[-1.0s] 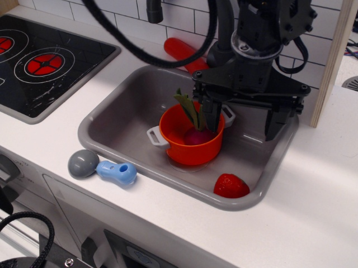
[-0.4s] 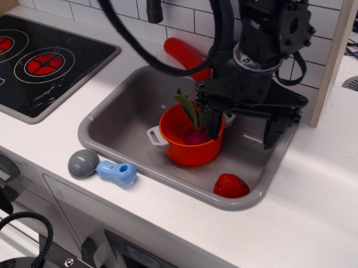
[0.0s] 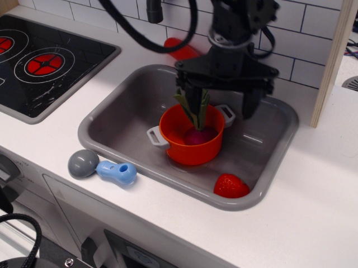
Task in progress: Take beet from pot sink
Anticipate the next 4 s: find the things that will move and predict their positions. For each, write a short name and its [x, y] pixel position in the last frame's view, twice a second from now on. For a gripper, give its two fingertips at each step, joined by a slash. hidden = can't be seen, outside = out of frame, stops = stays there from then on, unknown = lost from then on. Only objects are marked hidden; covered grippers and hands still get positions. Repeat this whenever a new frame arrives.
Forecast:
purple beet with green leaves: [197, 124] [198, 124] [198, 124] [199, 123] [191, 112] [163, 99] [128, 113] [122, 137] [131, 141]
black robot gripper: [195, 112]/[247, 118] [180, 104]/[228, 106] [180, 111]/[216, 113] [196, 111]/[210, 112] [186, 96]/[199, 97] [150, 78]/[161, 78] [114, 95]/[126, 95] [105, 122]/[120, 124] [101, 128]/[133, 133]

